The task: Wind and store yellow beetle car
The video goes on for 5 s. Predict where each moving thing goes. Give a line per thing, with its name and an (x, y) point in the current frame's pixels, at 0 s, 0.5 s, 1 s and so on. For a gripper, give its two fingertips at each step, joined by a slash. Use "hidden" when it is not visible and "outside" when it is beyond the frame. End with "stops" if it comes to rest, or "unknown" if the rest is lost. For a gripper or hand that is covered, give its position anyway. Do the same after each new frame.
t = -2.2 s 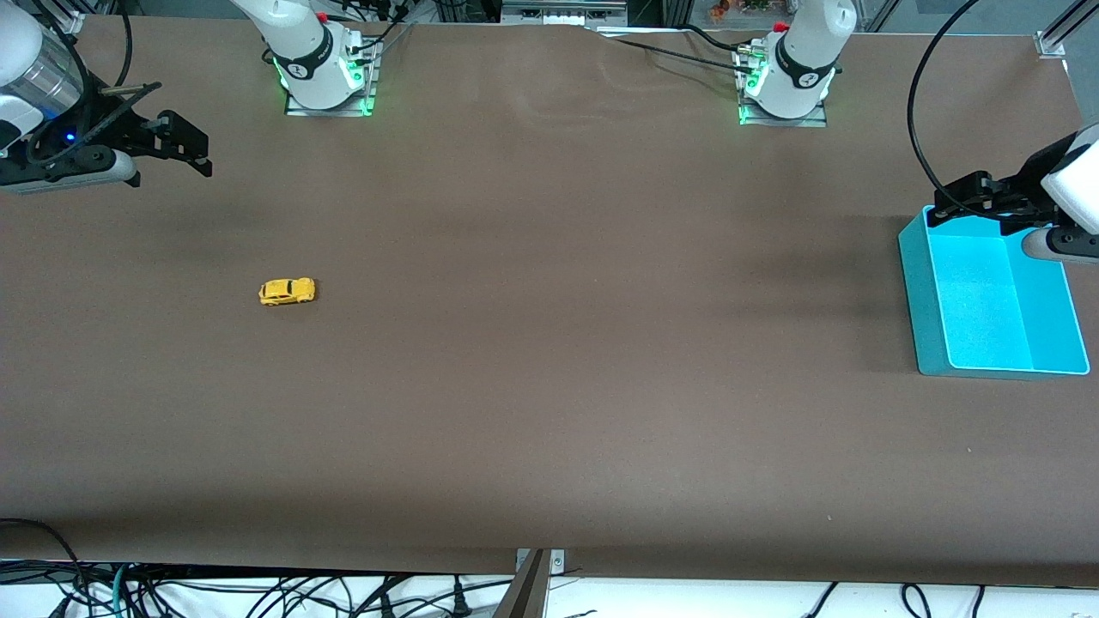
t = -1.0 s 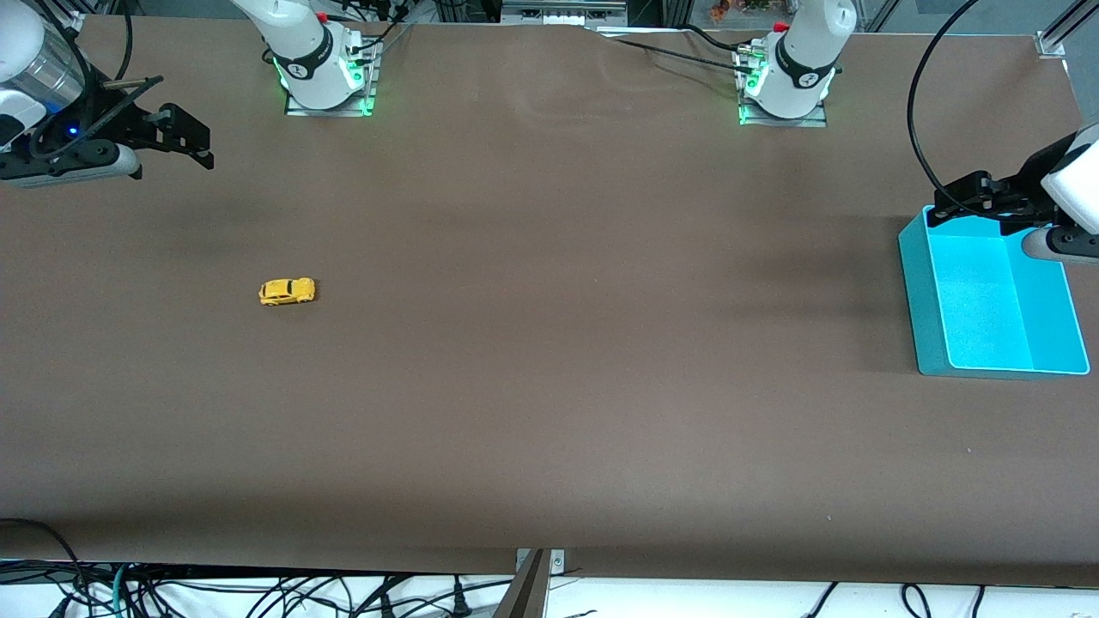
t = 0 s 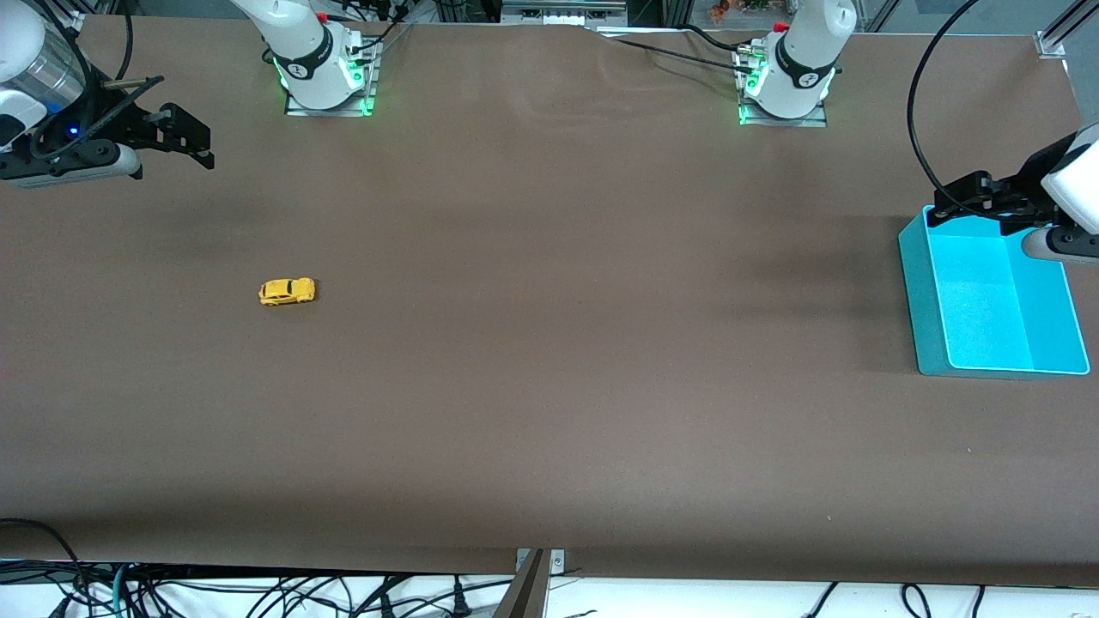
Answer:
yellow beetle toy car: (287, 292) (287, 292) (287, 292) (287, 292) (287, 292) (287, 292) (287, 292) (287, 292) (287, 292) (287, 294) (319, 295)
robot's right gripper: (142, 173)/(208, 163) (142, 173)/(208, 162) (142, 173)/(208, 162) (142, 173)/(208, 162) (155, 183)/(219, 169) (205, 251)/(251, 214) (253, 297)/(274, 252) (272, 310)/(282, 268) (278, 314)/(286, 274) (285, 305)/(290, 285) (321, 307)/(323, 287)

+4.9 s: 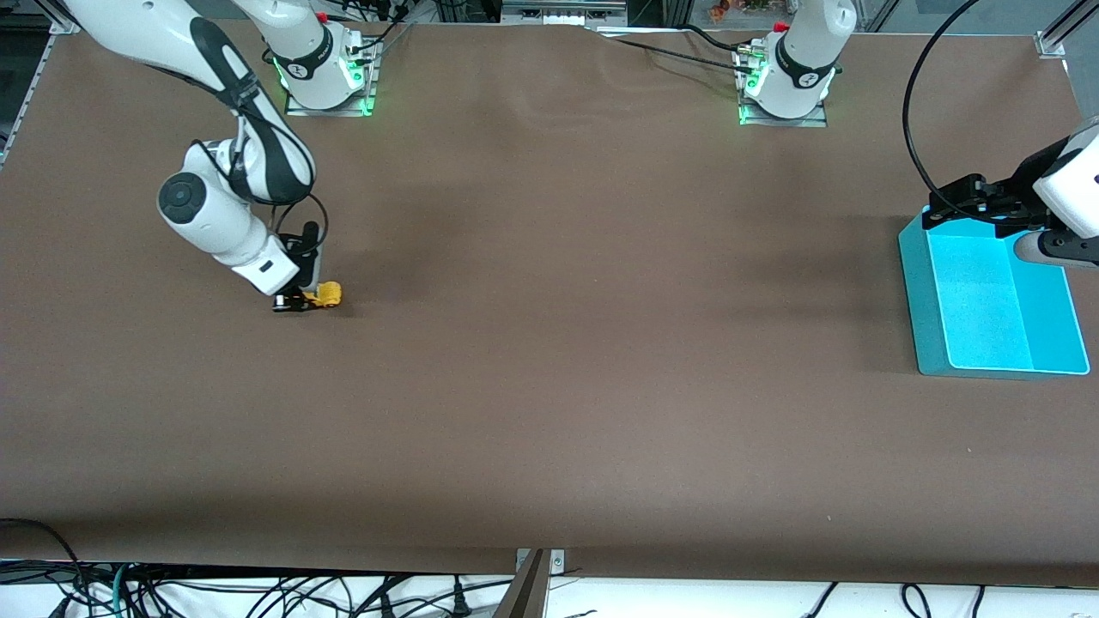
yellow beetle toy car: (314, 295) (335, 294) (337, 295) (315, 297) (271, 299) (233, 297) (230, 297) (237, 297) (276, 297) (315, 297) (425, 303)
robot's left gripper: (928, 221)/(994, 229) (927, 221)/(993, 229) (914, 220)/(979, 230) (911, 219)/(976, 230) (908, 219)/(973, 230) (906, 217)/(971, 234) (905, 213)/(965, 242) (906, 208)/(958, 251) (908, 204)/(951, 255) stops
robot's right gripper: (313, 307)/(316, 287) (335, 305)/(337, 285) (336, 307)/(339, 287) (315, 309)/(318, 289) (269, 312)/(272, 292) (228, 310)/(232, 290) (227, 310)/(231, 290) (227, 310)/(231, 290) (239, 312)/(245, 274) (230, 324)/(235, 282) (211, 353)/(216, 309)

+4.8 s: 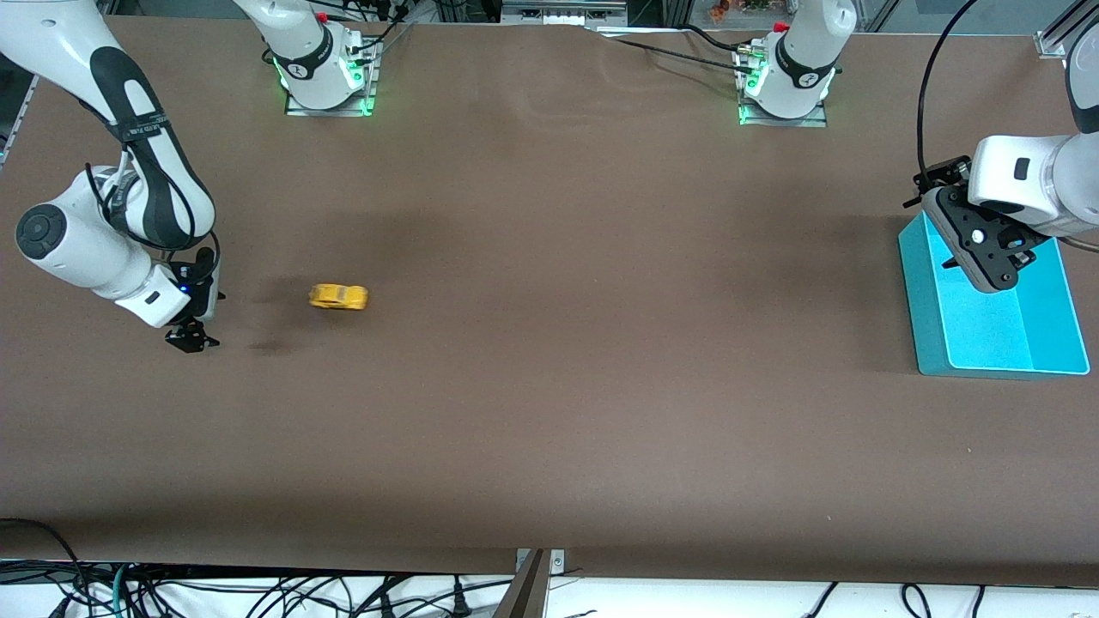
yellow beetle toy car: (338, 297) (546, 310) (755, 324) (867, 330) (884, 331) stops
robot's left gripper: (912, 205)/(948, 260) (909, 214)/(937, 271) (897, 220)/(917, 273) (892, 236)/(901, 287) (916, 259)/(926, 307) (896, 287)/(906, 332) (893, 301)/(903, 344) (889, 304)/(899, 347) (883, 304)/(893, 346) (877, 304)/(886, 343) (878, 317)/(882, 337)
robot's right gripper: (218, 345)/(222, 302) (194, 357)/(203, 310) (176, 350)/(194, 301) (153, 328)/(191, 280) (151, 282)/(207, 246) (153, 242)/(212, 219) (136, 201)/(199, 185) (137, 190)/(200, 179) stops

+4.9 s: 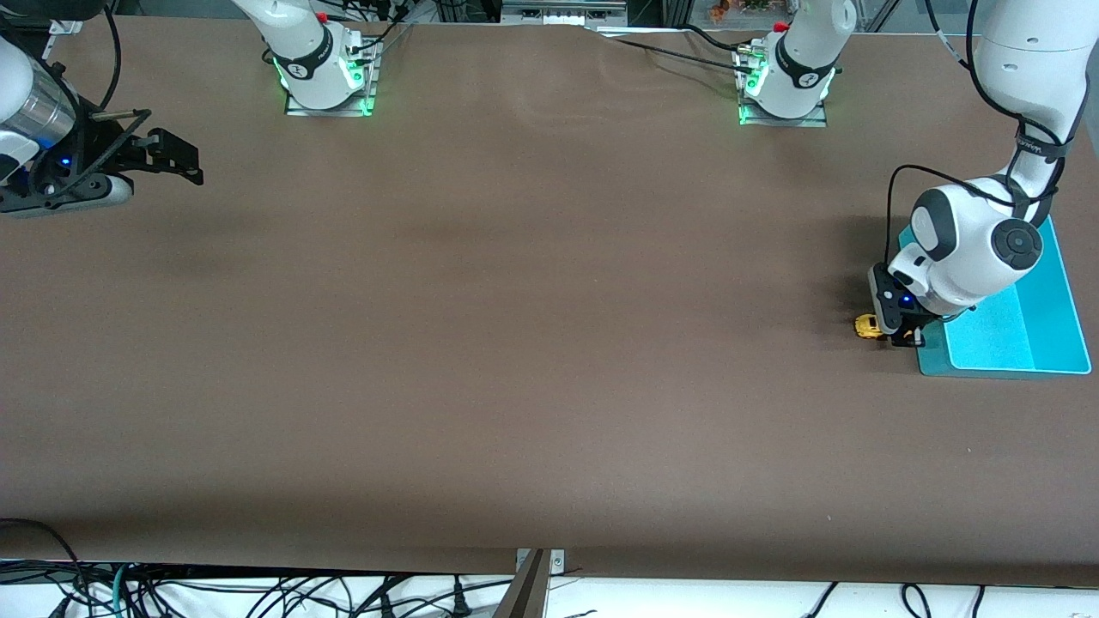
yellow beetle toy car: (883, 326) (881, 330) (931, 321) (984, 306) (986, 297) (968, 291) (961, 288) stops
robot's left gripper: (878, 317)/(883, 337) (878, 320)/(881, 342) (929, 311)/(932, 335) (1002, 292)/(1005, 316) (990, 289)/(992, 311) (956, 283)/(958, 303) (957, 276)/(961, 306) (993, 249)/(1007, 296) (981, 223)/(1018, 267) (940, 234)/(996, 260) (895, 229)/(954, 235)

